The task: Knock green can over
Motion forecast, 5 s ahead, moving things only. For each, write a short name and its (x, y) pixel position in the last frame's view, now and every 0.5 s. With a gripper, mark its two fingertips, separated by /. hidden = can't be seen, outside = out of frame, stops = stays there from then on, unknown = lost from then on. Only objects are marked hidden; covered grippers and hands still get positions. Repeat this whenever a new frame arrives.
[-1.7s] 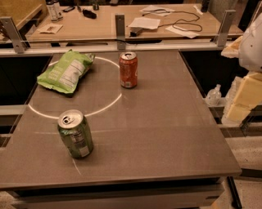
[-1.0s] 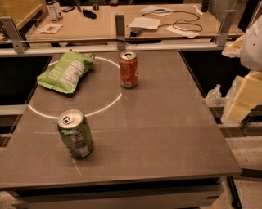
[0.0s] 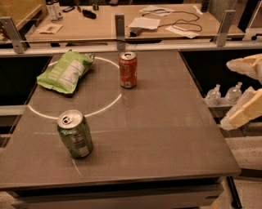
robot gripper: (228, 64)/(224, 125) (210, 69)/(211, 127) (194, 76)/(196, 135) (178, 84)/(178, 146) (155, 97)/(157, 166) (136, 109)/(137, 177) (118, 115)/(115, 179) (103, 115)/(95, 178) (89, 112)/(78, 177) (78, 115)/(66, 173) (66, 117)/(55, 169)

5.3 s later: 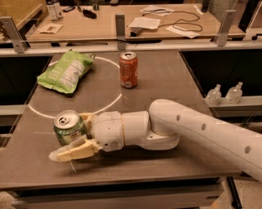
green soda can: (72, 134) (72, 127) (74, 110) (82, 95) (92, 92) (103, 96) (106, 97) (110, 104) (116, 107) (122, 114) (125, 123)
robot gripper: (60, 125)/(51, 156) (60, 119)/(53, 149) (62, 103)/(59, 133) (69, 90)/(72, 121) (76, 88)/(87, 117) (84, 90)/(103, 119) (86, 91)/(108, 120) (90, 97)/(114, 122) (95, 102)/(124, 121) (101, 110)/(133, 124) (106, 121)/(137, 131)

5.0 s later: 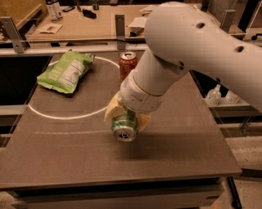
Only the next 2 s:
green soda can: (125, 123) (126, 128) (127, 134) (126, 136) (125, 138)
robot gripper: (106, 121)/(137, 131) (107, 128)/(138, 135) (109, 135)/(140, 139) (104, 135)/(144, 139) (99, 134)/(148, 140)

